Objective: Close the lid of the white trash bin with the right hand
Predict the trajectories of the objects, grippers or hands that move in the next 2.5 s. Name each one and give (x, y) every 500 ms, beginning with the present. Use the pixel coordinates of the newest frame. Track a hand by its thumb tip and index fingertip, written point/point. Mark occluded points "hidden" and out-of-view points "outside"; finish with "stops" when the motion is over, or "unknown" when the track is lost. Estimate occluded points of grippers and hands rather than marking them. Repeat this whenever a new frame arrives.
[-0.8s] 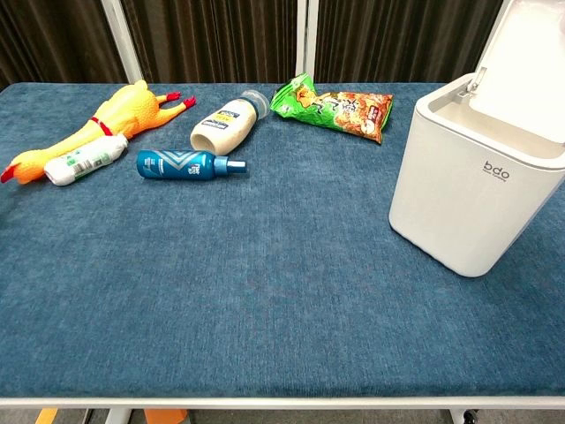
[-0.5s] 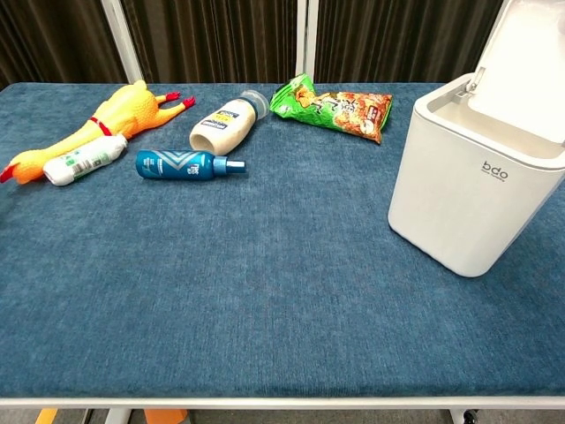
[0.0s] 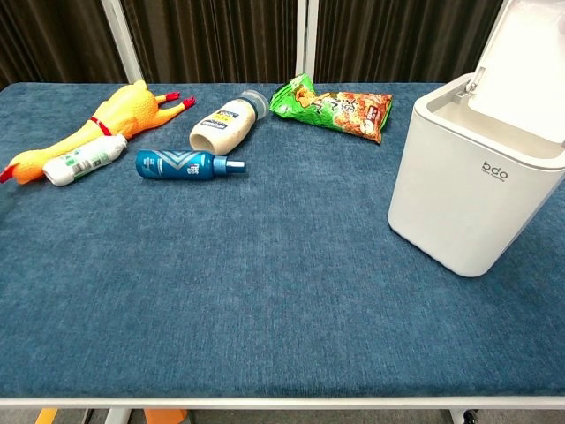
white trash bin lid: (535, 64) (535, 64) (529, 64) (514, 88) (501, 110) (493, 116)
right black robot hand: outside outside outside (563, 113)/(523, 97) (563, 125)/(515, 112) (559, 138)/(502, 129)

